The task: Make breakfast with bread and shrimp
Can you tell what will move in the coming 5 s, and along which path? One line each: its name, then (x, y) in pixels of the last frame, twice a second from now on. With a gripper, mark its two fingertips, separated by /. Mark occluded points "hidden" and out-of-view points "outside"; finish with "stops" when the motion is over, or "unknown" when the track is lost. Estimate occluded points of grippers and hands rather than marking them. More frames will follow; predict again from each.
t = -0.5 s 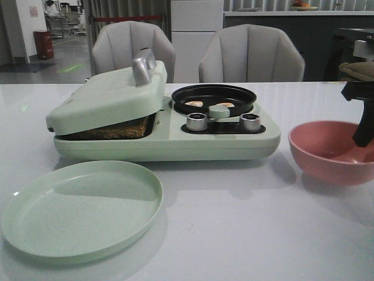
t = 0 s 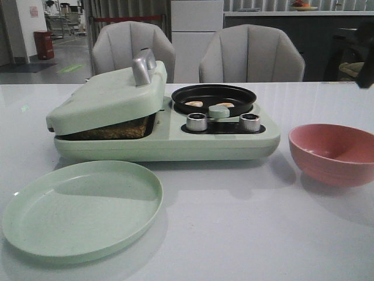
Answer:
robot's right gripper: (363, 78)/outside outside outside outside stops

